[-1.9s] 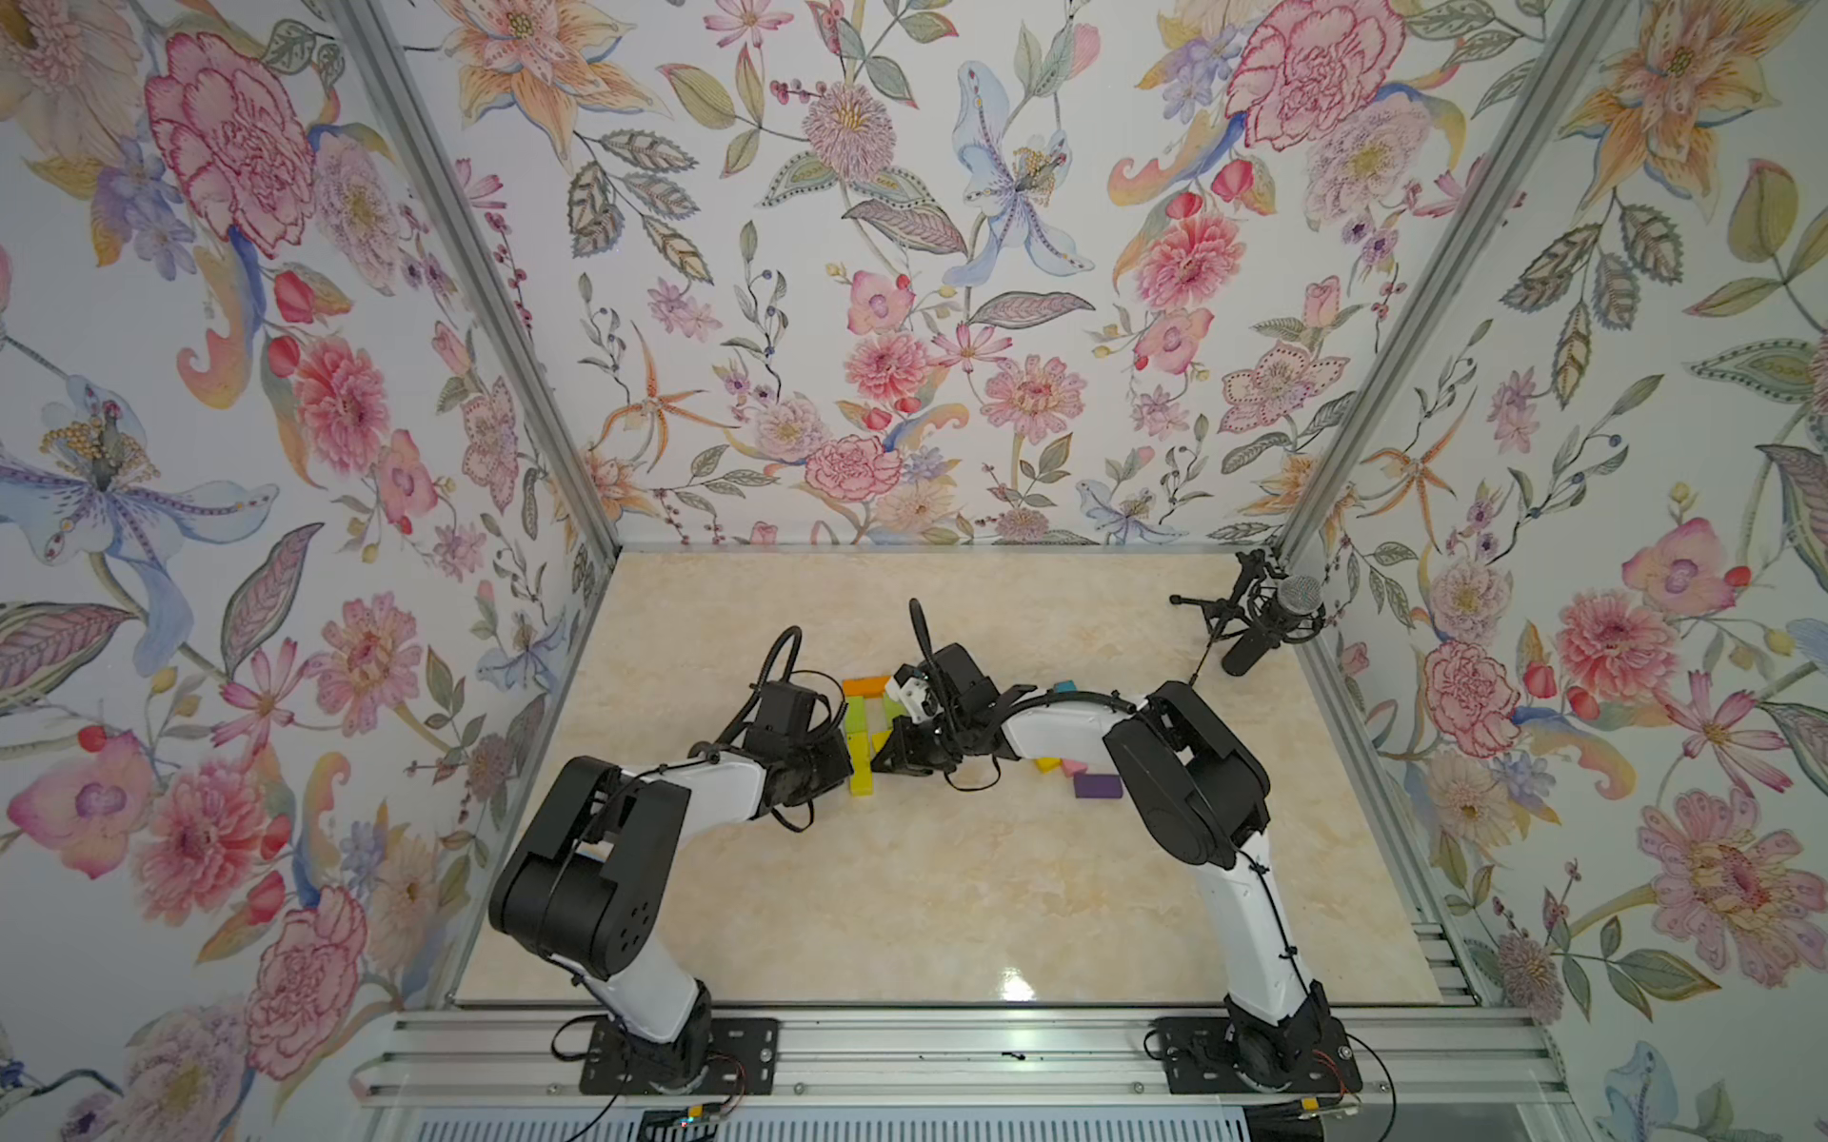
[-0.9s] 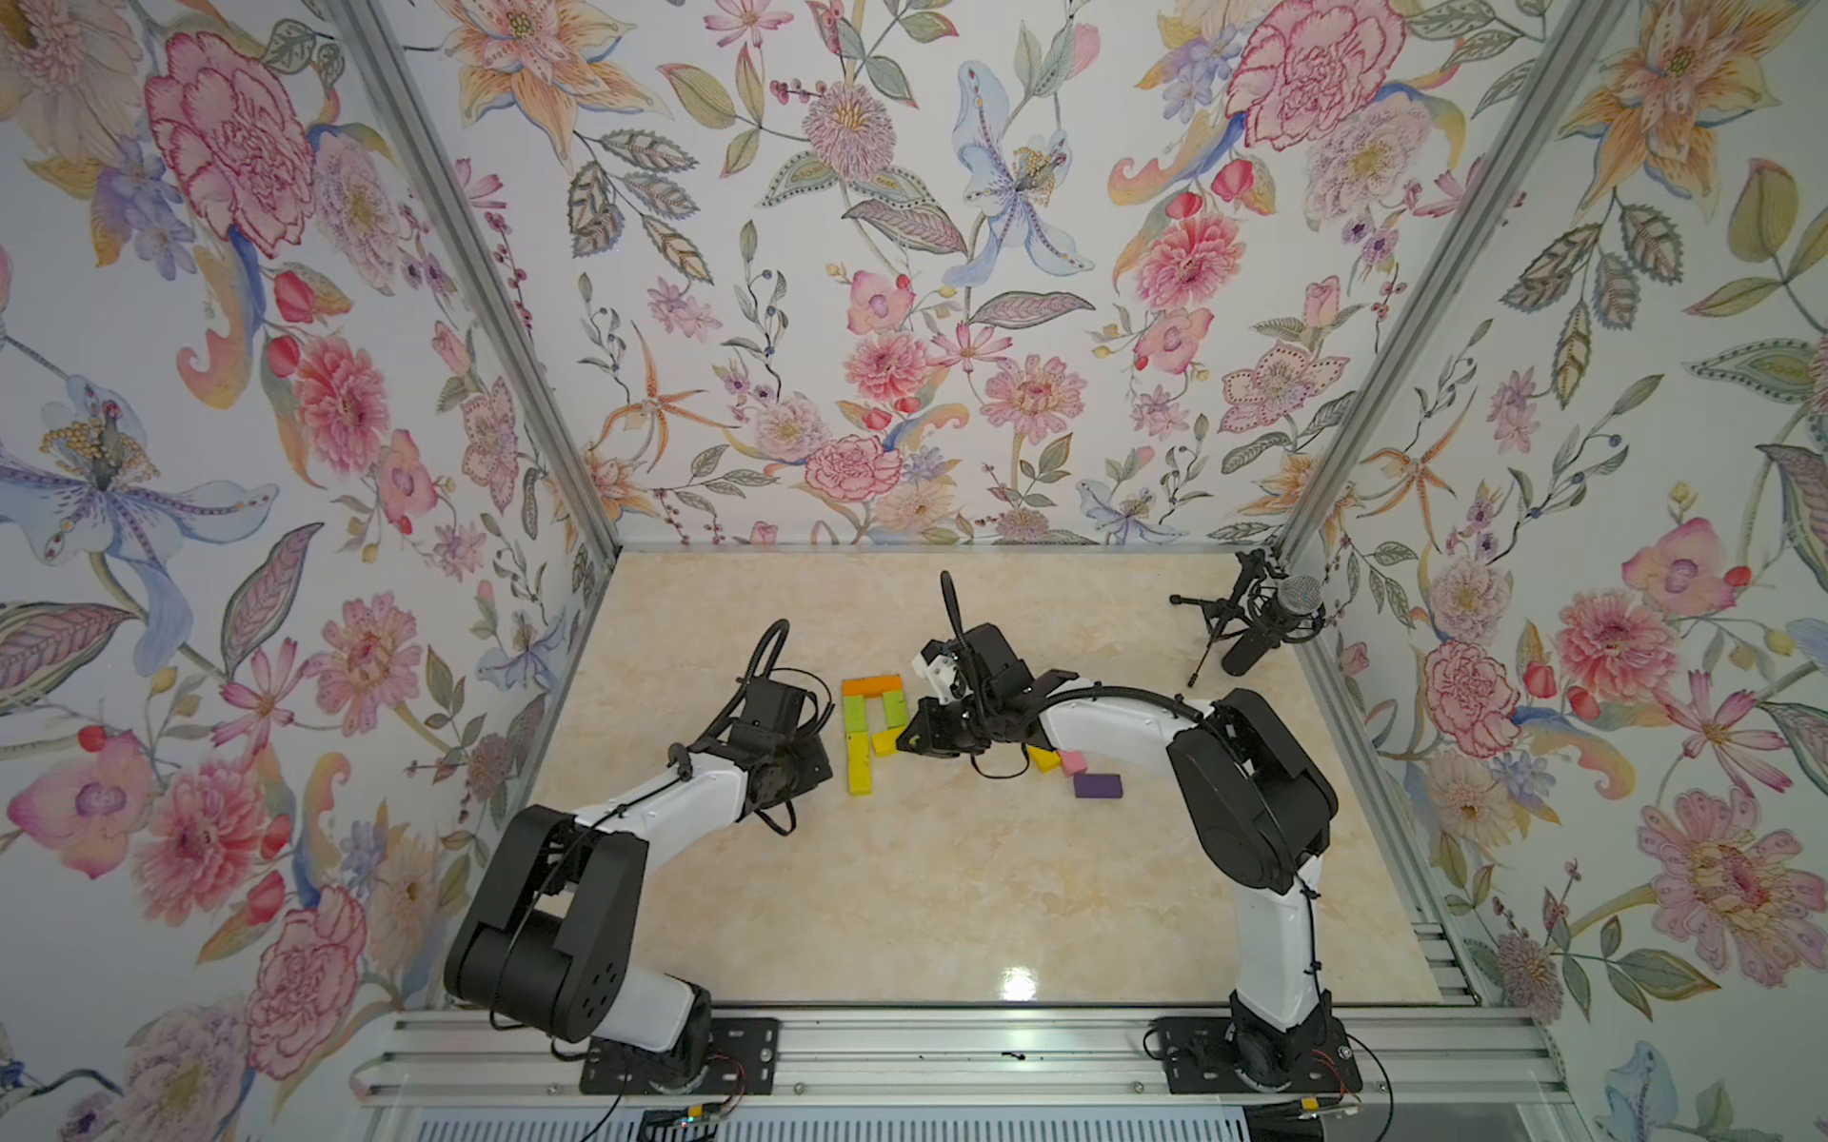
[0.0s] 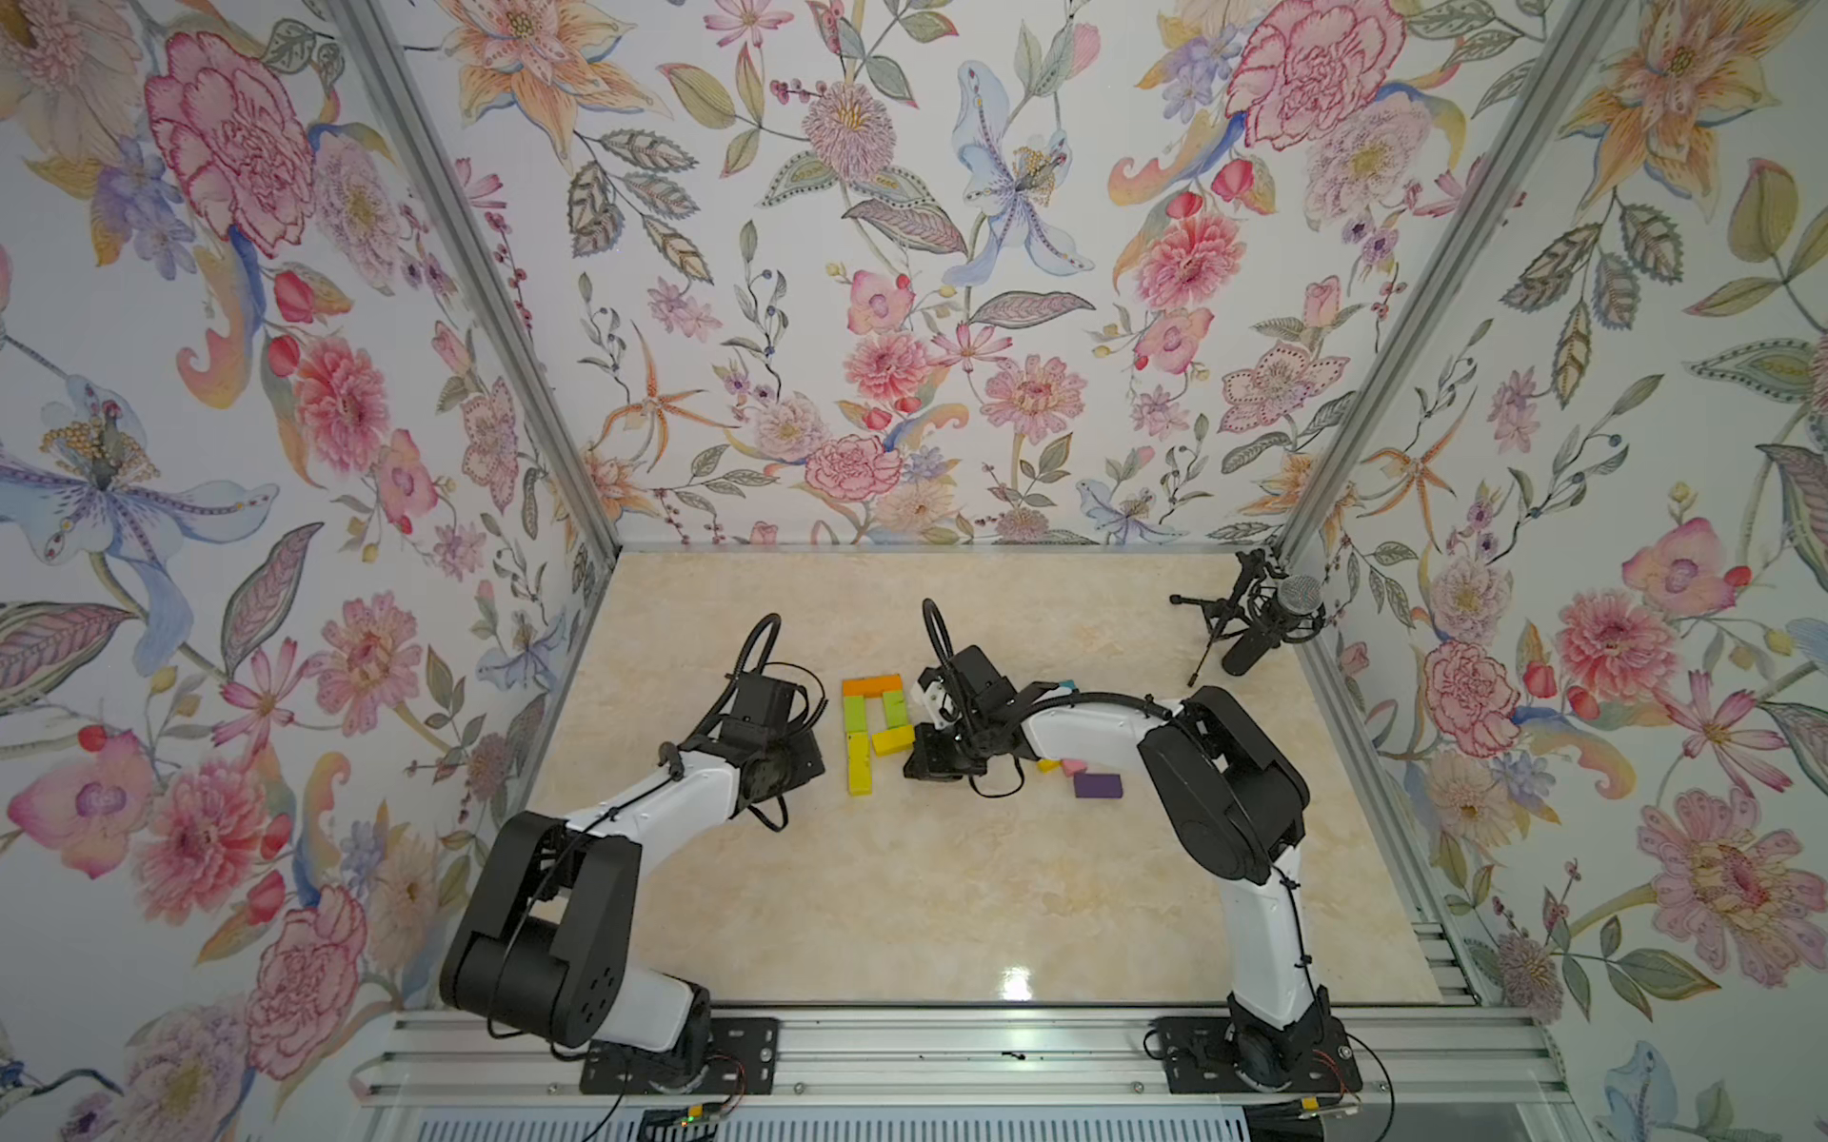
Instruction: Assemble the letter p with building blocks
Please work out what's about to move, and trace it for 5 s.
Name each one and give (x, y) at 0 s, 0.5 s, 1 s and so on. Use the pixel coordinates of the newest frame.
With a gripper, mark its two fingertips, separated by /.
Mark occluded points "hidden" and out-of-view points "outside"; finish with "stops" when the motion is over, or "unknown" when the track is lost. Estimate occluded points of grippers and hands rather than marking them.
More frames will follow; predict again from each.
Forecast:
robot's right gripper: (906, 772)/(907, 772) (891, 767)/(892, 768) (886, 765)/(887, 765) (879, 763)/(881, 763) (876, 761)/(878, 761) (875, 761)/(876, 761) (904, 718)/(906, 718) (927, 738)/(928, 738) stops

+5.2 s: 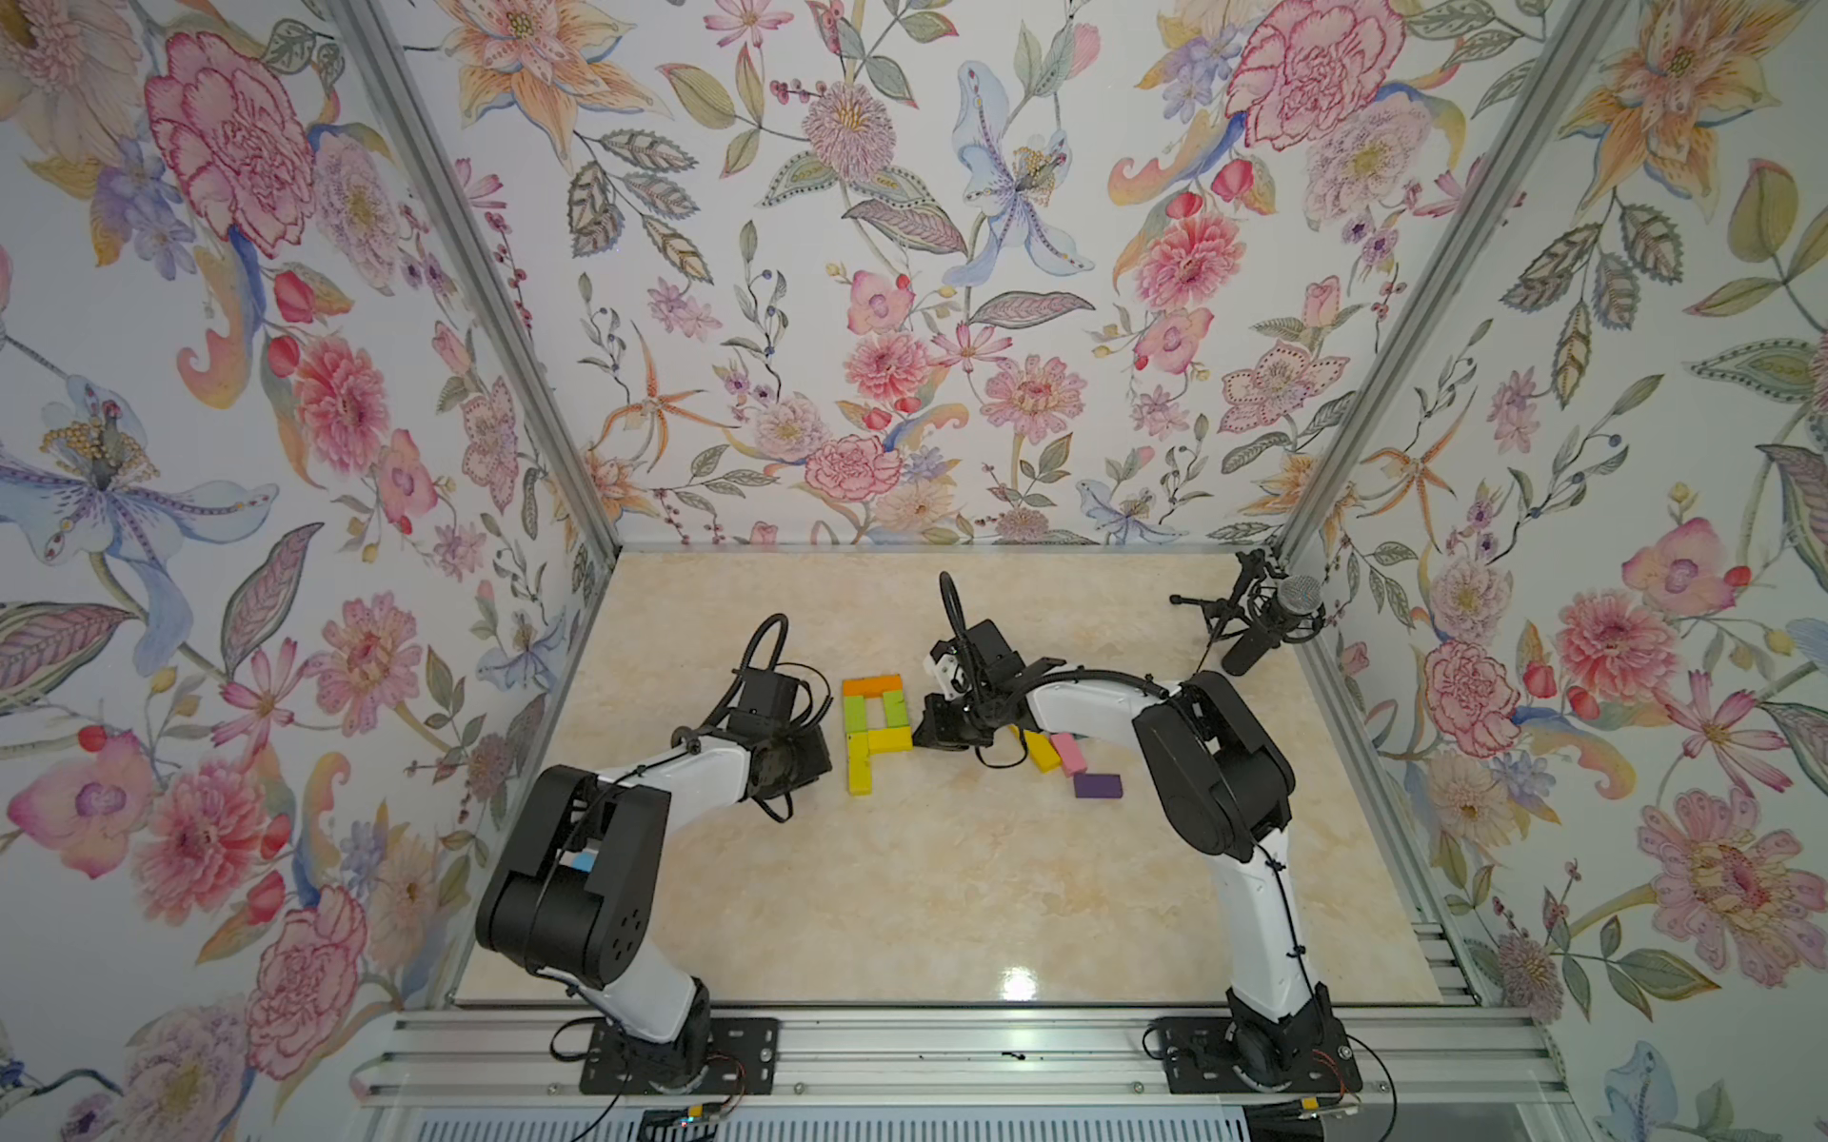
long yellow block: (1031, 742) (1031, 742) (1031, 742) (1031, 742) (1031, 742) (1031, 742) (1031, 742) (1028, 742) (1026, 742) (1019, 706) (1019, 683)
robot's left gripper: (815, 763)/(816, 763) (815, 764)/(816, 764) (807, 709)/(808, 709) (910, 678)/(970, 673) (946, 687)/(1005, 684) (892, 654)/(954, 648) (823, 684)/(882, 670) (797, 687)/(856, 670) (793, 691)/(852, 675) (790, 691)/(849, 675) (784, 714)/(843, 697)
robot's right gripper: (914, 742)/(915, 742) (914, 741)/(915, 741) (937, 700)/(944, 700) (1026, 686)/(1089, 692) (1057, 707)/(1125, 708) (1026, 706)/(1082, 692) (1015, 729)/(1060, 711) (1008, 735)/(1048, 719) (1007, 742)/(1033, 733) (1005, 712)/(1020, 706) (993, 677)/(1004, 665)

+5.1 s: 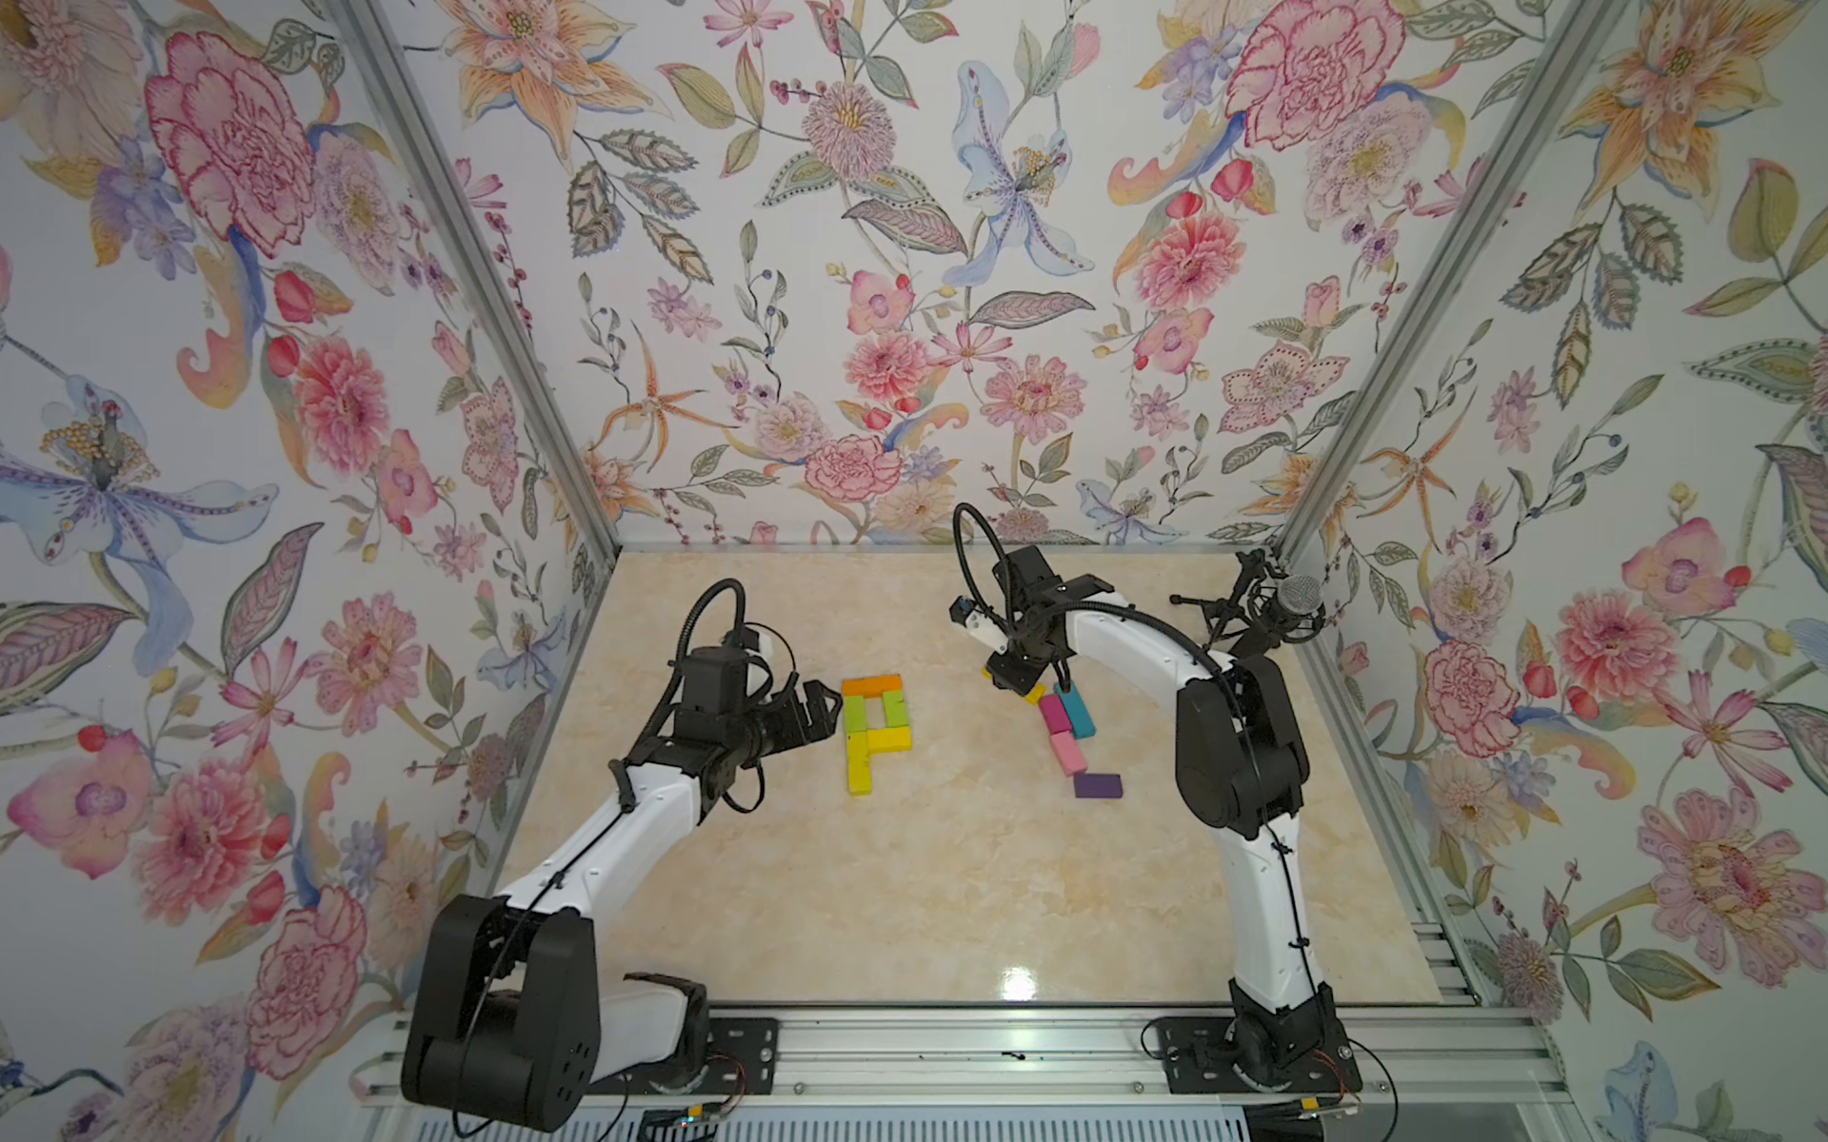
robot's left gripper: (780, 718)/(838, 700) (784, 724)/(840, 707) (795, 716)/(848, 699) (795, 715)/(849, 699) (796, 716)/(849, 700) (798, 717)/(851, 699) (802, 719)/(853, 702) (812, 721)/(863, 704) (811, 717)/(862, 701) (826, 718)/(873, 704) (875, 711)/(920, 701)
robot's right gripper: (999, 680)/(1008, 667) (1003, 684)/(1005, 668) (1004, 690)/(1003, 674) (989, 693)/(989, 673) (986, 684)/(989, 653) (976, 546)/(1021, 518) (1010, 684)/(1072, 675) (1041, 704)/(1083, 699) (1031, 721)/(1071, 717) stops

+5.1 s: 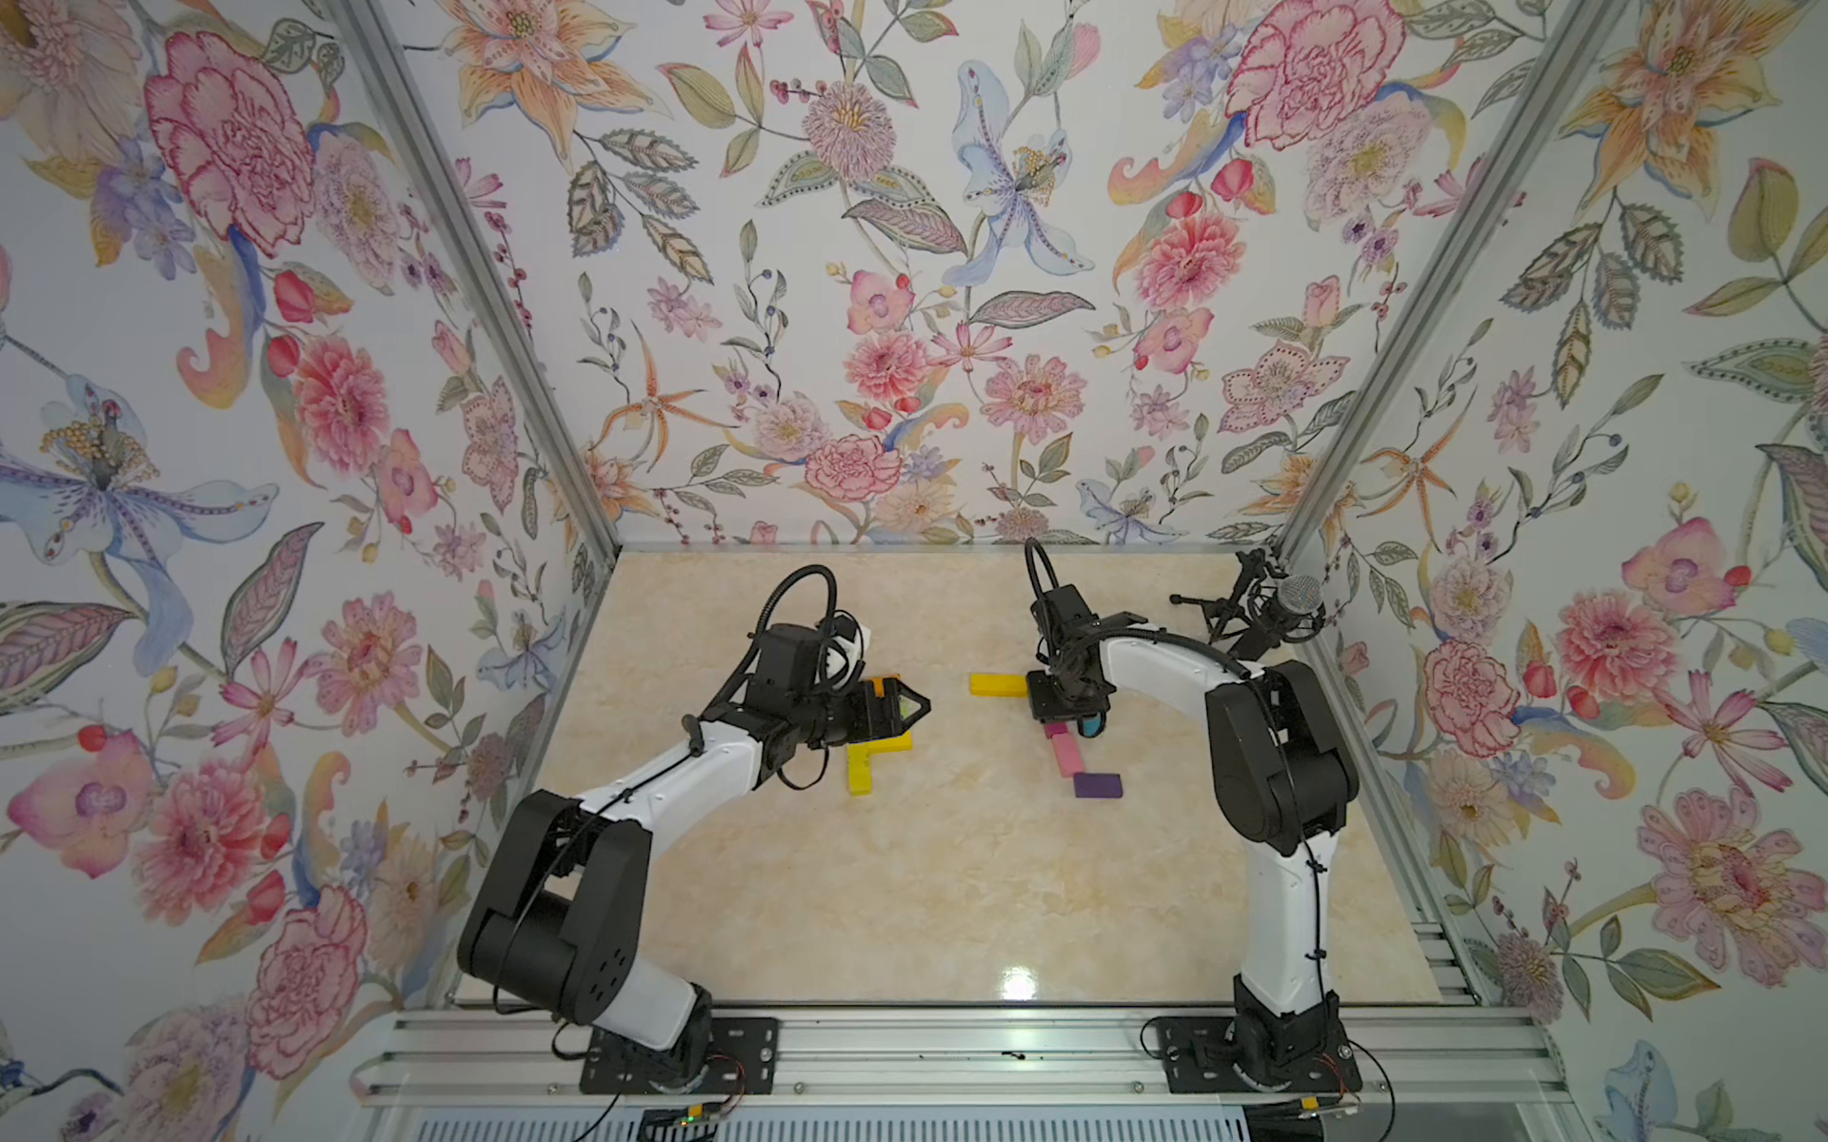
magenta block: (1051, 717) (1031, 719) (1028, 719) (1028, 719) (1027, 719) (1024, 719) (1019, 719) (1002, 721) (987, 721) stops
robot's left gripper: (885, 716)/(930, 707) (904, 727)/(949, 718) (951, 711)/(978, 707) (1008, 713)/(1009, 713) (1002, 722)/(1004, 722) (1008, 721)/(1009, 721) (1007, 725)/(1009, 725) (985, 728)/(987, 728) (968, 728)/(969, 728) stops
robot's right gripper: (1040, 715)/(1060, 713) (1018, 711)/(1044, 709) (1046, 690)/(1068, 690) (1061, 699)/(1063, 699) (1045, 714)/(1046, 714) (1036, 721)/(1038, 721) (1031, 720)/(1032, 720) (1011, 727)/(1013, 727) (994, 725)/(996, 725) stops

